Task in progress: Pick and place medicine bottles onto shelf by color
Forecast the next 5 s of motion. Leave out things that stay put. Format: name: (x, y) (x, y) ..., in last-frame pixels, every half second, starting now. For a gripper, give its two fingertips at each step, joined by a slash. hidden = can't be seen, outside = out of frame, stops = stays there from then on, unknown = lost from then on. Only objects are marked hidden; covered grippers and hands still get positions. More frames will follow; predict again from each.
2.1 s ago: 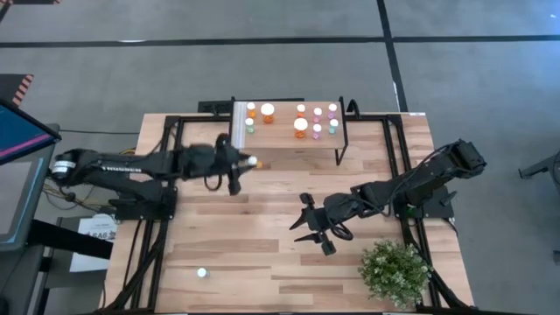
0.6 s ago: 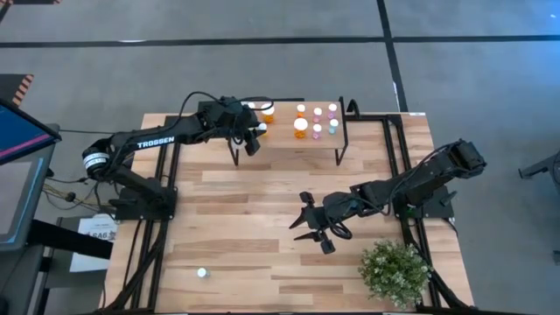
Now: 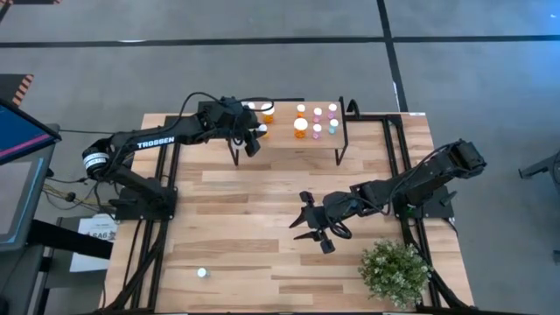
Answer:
robot's left gripper: (262, 127)/(265, 132) (261, 125)/(265, 133) (261, 124)/(266, 133) (264, 121)/(268, 130) (258, 116)/(263, 125) (242, 148)/(244, 159) (239, 194)/(238, 206) (229, 219)/(227, 230) (220, 242)/(219, 252) (213, 256)/(212, 266) (214, 242)/(215, 253)

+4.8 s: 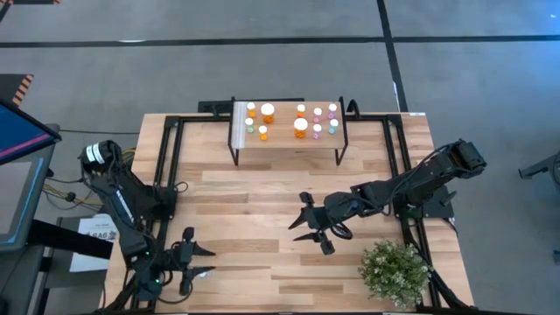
robot's left gripper: (216, 256)/(216, 267) (213, 239)/(214, 249) (221, 217)/(224, 227) (227, 212)/(230, 222) (233, 219)/(234, 230) (226, 231)/(227, 241) (210, 260)/(212, 268) (199, 267)/(203, 280) (202, 263)/(205, 278) (203, 266)/(205, 274) (217, 254)/(219, 260)

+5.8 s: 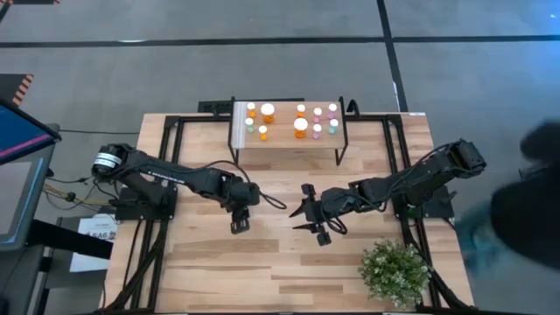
robot's left gripper: (247, 210)/(248, 216) (253, 208)/(254, 213) (253, 207)/(253, 215) (256, 201)/(256, 213) (256, 201)/(258, 214) (247, 205)/(251, 217) (247, 211)/(251, 222) (249, 205)/(255, 218) stops
robot's right gripper: (293, 229)/(290, 217) (298, 230)/(295, 218) (308, 225)/(305, 213) stops

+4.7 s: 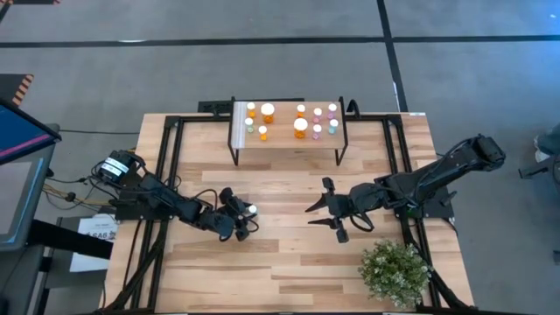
small blue medicine bottle: (253, 211) (253, 211) (253, 210) (254, 210) (256, 211) (266, 214) (276, 215) (280, 214) (281, 214) (281, 213) (282, 207)
robot's left gripper: (252, 206)/(256, 214) (251, 205)/(255, 214) (251, 206)/(255, 214) (252, 207)/(254, 213) (256, 210)/(258, 214) (266, 213)/(267, 217) (279, 213)/(280, 218) stops
robot's right gripper: (308, 223)/(305, 211) (308, 224)/(306, 212) (308, 224)/(306, 212) (308, 224)/(306, 212) (307, 221)/(305, 209) (304, 213)/(302, 198) (287, 216)/(286, 199) (281, 222)/(279, 206) (279, 220)/(278, 205) (280, 217)/(279, 210) (280, 213)/(279, 206)

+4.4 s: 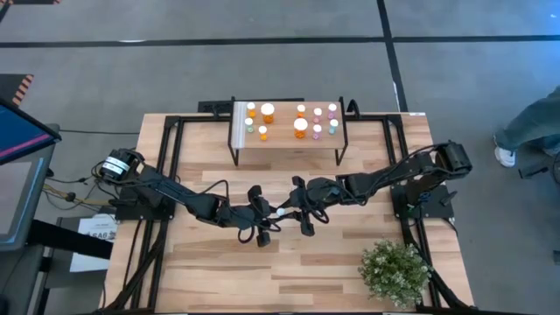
small blue medicine bottle: (281, 214) (282, 212) (282, 174) (282, 142) (279, 133) stops
robot's left gripper: (282, 212)/(283, 217) (282, 211)/(284, 219) (263, 196)/(267, 208) (256, 188)/(261, 200) (255, 189)/(260, 201) (256, 189)/(260, 201) (256, 189)/(260, 201) (256, 189)/(260, 201) (256, 189)/(260, 201) (249, 186)/(251, 197) (227, 183)/(228, 186)
robot's right gripper: (279, 217)/(279, 209) (280, 215)/(279, 208) (282, 188)/(282, 180) (279, 144)/(281, 137) (276, 134)/(278, 128) (275, 131)/(279, 124) (275, 132)/(279, 124) (277, 133)/(281, 124) (282, 128)/(286, 118) (302, 145)/(304, 136) (329, 165)/(329, 158)

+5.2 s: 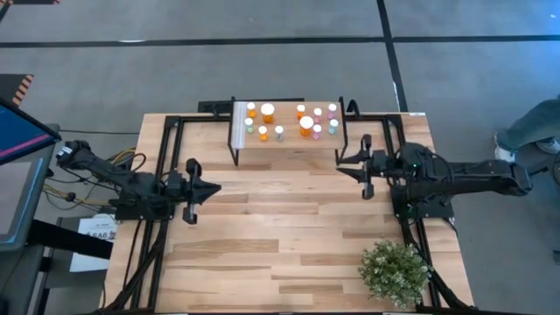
robot's left gripper: (222, 187)/(222, 187) (216, 187)/(216, 187) (215, 187)/(215, 187) (216, 197)/(216, 197) stops
robot's right gripper: (336, 168)/(336, 161) (345, 174)/(345, 173) (351, 174)/(351, 174) (350, 178)/(350, 178) stops

